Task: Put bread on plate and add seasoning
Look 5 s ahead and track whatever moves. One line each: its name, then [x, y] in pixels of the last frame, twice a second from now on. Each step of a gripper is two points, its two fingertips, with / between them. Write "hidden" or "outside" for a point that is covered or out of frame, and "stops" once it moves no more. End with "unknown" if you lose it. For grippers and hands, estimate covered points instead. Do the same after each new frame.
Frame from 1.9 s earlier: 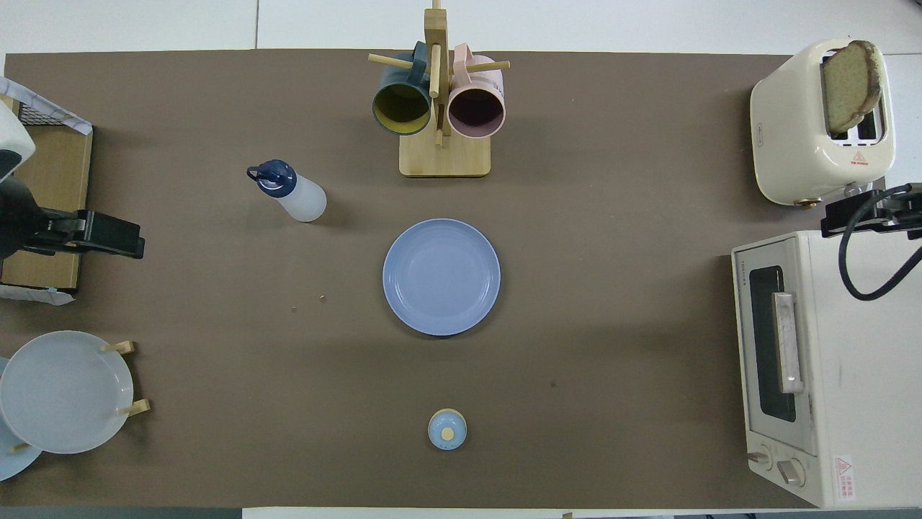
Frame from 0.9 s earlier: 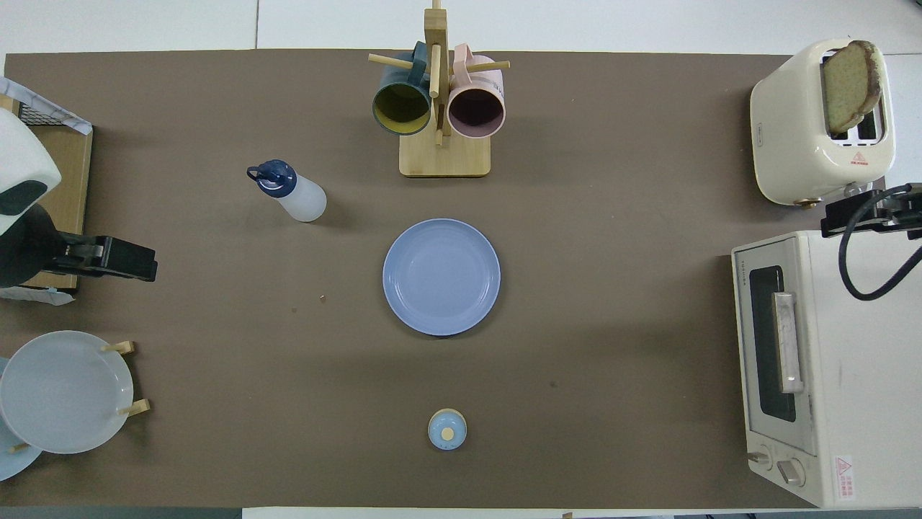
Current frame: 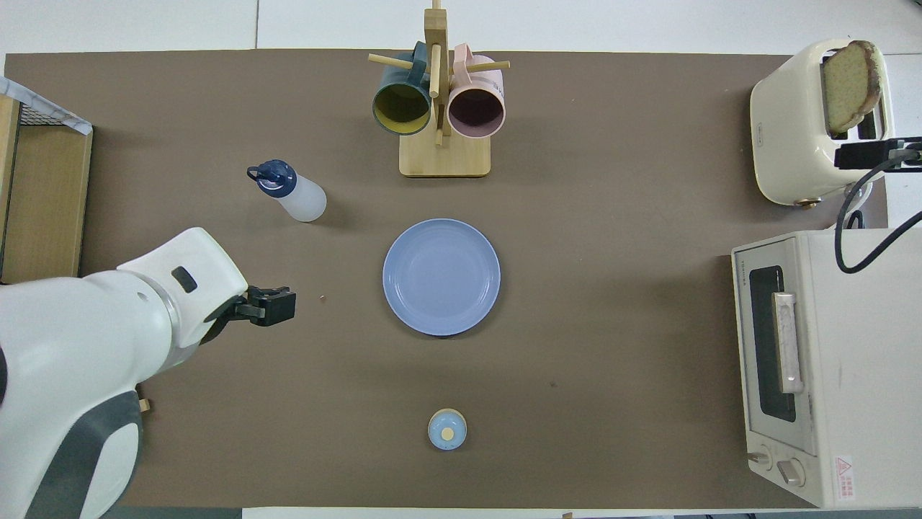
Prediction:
slice of bread: [851, 88] [851, 88] [851, 88] [853, 87] [846, 92] [797, 128] [692, 173] [554, 221] [468, 236] [436, 254] [439, 260]
robot's left gripper: [283, 293]/[214, 284] [310, 286]/[249, 286] [324, 272]/[267, 271] [337, 261]/[285, 260] [337, 247]/[285, 245] [334, 232]/[283, 229] [329, 225]/[277, 221] [318, 211]/[266, 207] [323, 204]/[272, 199] [314, 197]/[263, 193] [316, 190]/[265, 188]
robot's right gripper: [921, 153]/[841, 155] [921, 104]/[846, 111] [920, 86]/[849, 93] [903, 74]/[846, 82] [886, 72]/[877, 74] [849, 90]/[843, 92] [709, 145]/[703, 146] [563, 204]/[557, 205] [466, 230]/[461, 231] [434, 253]/[430, 254] [445, 256]/[440, 256]

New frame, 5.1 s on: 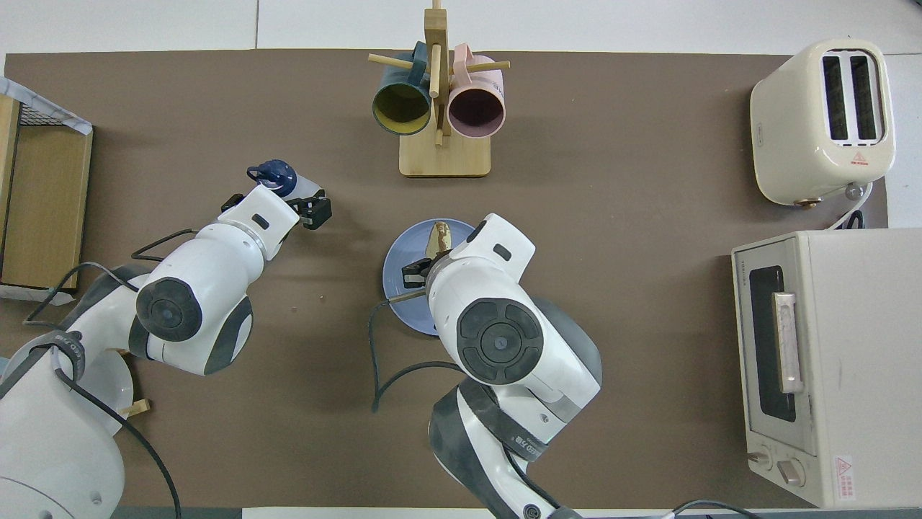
slice of bread: [441, 261] [444, 265] [451, 268] [459, 271] [461, 271] [466, 270] [471, 269] [476, 267] stops
seasoning bottle with blue cap: [292, 192] [295, 195] [293, 190] [290, 185] [291, 181] [289, 179] [281, 165] [280, 144] [289, 136] [282, 166] [297, 224]
robot's left gripper: [319, 191]/[268, 189] [331, 201]/[281, 198] [328, 193]/[278, 193] [322, 177]/[272, 181] [320, 172]/[277, 176] [311, 171]/[283, 172] [291, 145]/[266, 147] [294, 129]/[268, 130] [311, 139]/[284, 140] [303, 168]/[275, 166] [314, 232]/[286, 221]
robot's right gripper: [445, 257]/[440, 257] [449, 262]/[444, 263] [466, 265]/[462, 265] [478, 264]/[472, 265] [493, 264]/[458, 265] [509, 252]/[461, 251] [529, 225]/[478, 221] [674, 186]/[614, 182] [826, 237]/[743, 238] [875, 251]/[790, 255] [816, 265]/[741, 267]

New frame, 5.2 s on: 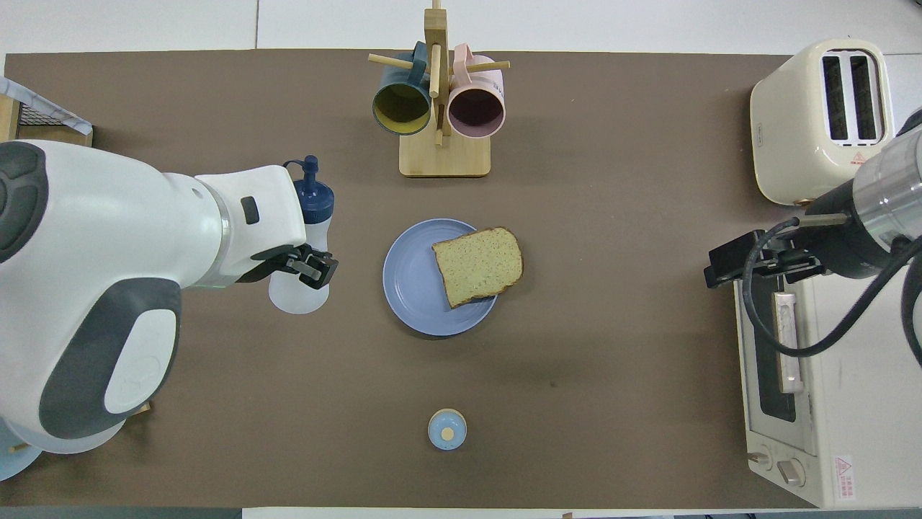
seasoning bottle with blue cap: [305, 245] [325, 292] [342, 309] [347, 326] [346, 331] [345, 335] stops
robot's left gripper: [324, 257]/[298, 242] [333, 313]/[318, 285] [348, 335]/[337, 304] [352, 352]/[347, 319] [352, 355]/[348, 322] [352, 358]/[348, 325] [351, 360]/[347, 327] stops
robot's right gripper: [787, 273]/[713, 277] [684, 255]/[612, 249] [520, 301]/[443, 283] [449, 293]/[396, 277] [429, 312]/[384, 301] [428, 324]/[386, 314] [422, 324]/[383, 316] [419, 324]/[386, 317] [416, 321]/[384, 314] [409, 320]/[390, 316] [405, 317]/[394, 315]

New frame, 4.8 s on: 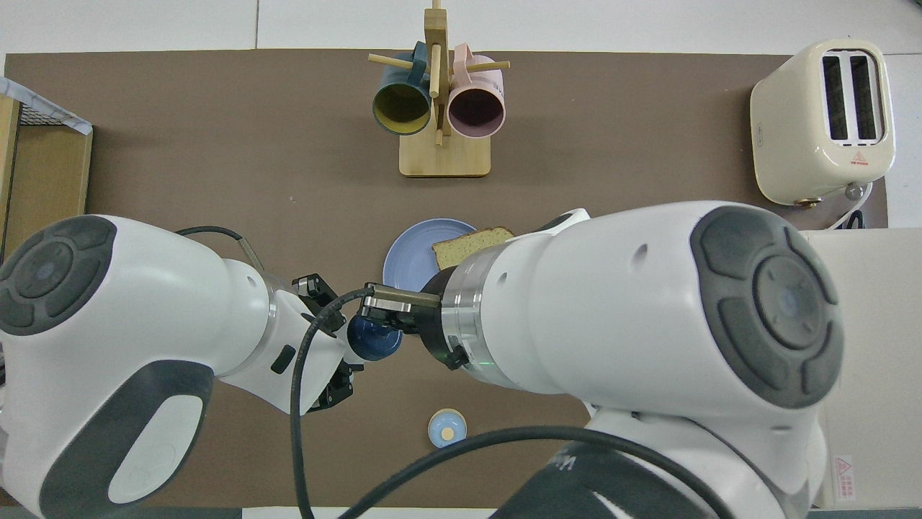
seasoning bottle with blue cap: [347, 340] [352, 334] [354, 330] [356, 336] [356, 340] [362, 338] [376, 316] [383, 291] [392, 271] [413, 274] [407, 262]
robot's left gripper: [355, 365]/[351, 332] [360, 361]/[355, 327] [363, 358]/[357, 324] [363, 364]/[358, 331] [361, 365]/[356, 332] [357, 356]/[351, 323] [359, 335]/[355, 304] [379, 292]/[377, 263] [385, 279]/[389, 251] [408, 282]/[416, 257] [393, 254]/[405, 230]
robot's right gripper: [405, 319]/[394, 316] [414, 308]/[403, 304] [417, 301]/[407, 296] [431, 276]/[423, 271] [486, 271]/[440, 248] [689, 231]/[616, 219] [872, 228]/[791, 226] [894, 242]/[811, 238] [896, 243]/[814, 239] [902, 239]/[820, 236] [906, 237]/[823, 234]

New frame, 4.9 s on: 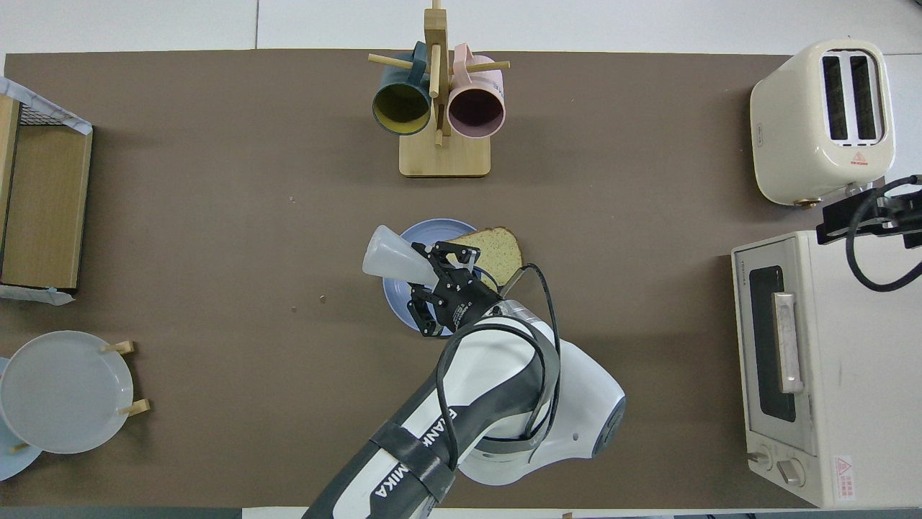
seasoning bottle with blue cap: [412, 267] [375, 231] [377, 227] [412, 255] [434, 276] [360, 213] [409, 253] [406, 254] [377, 237] [356, 232] [336, 226]
robot's left gripper: [397, 259]/[408, 235] [362, 231]/[377, 209] [336, 207]/[350, 184] [413, 264]/[430, 243] [417, 275]/[434, 253] [321, 192]/[333, 167] [398, 247]/[413, 225] [424, 277]/[440, 255] [354, 226]/[365, 202] [345, 236]/[350, 211] [319, 231]/[319, 203]

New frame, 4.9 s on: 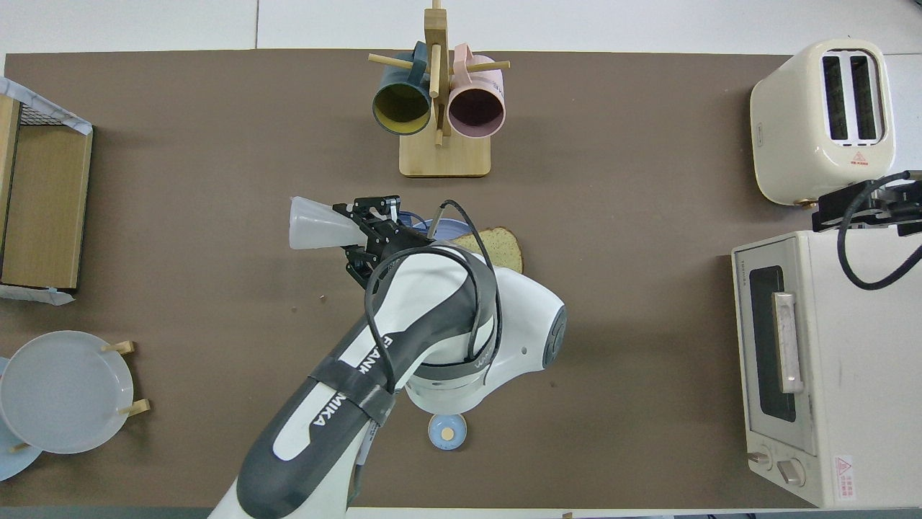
seasoning bottle with blue cap: [343, 228] [316, 221] [281, 200] [257, 175] [269, 179] [268, 187] [271, 193] [276, 196] [278, 198] stops
robot's left gripper: [333, 233]/[336, 206] [273, 226]/[265, 196] [267, 210]/[248, 184] [262, 187]/[237, 168] [294, 185]/[266, 180] [283, 185]/[258, 184] [295, 189]/[271, 188] [294, 191]/[270, 188] [296, 194]/[273, 190] stops
robot's right gripper: [899, 226]/[818, 222] [899, 226]/[818, 222] [899, 226]/[818, 222] [893, 228]/[813, 226] [848, 223]/[770, 225] [809, 232]/[739, 233] [777, 229]/[710, 229] [728, 227]/[669, 225] [738, 221]/[676, 222] [840, 241]/[766, 240] [857, 247]/[783, 245]

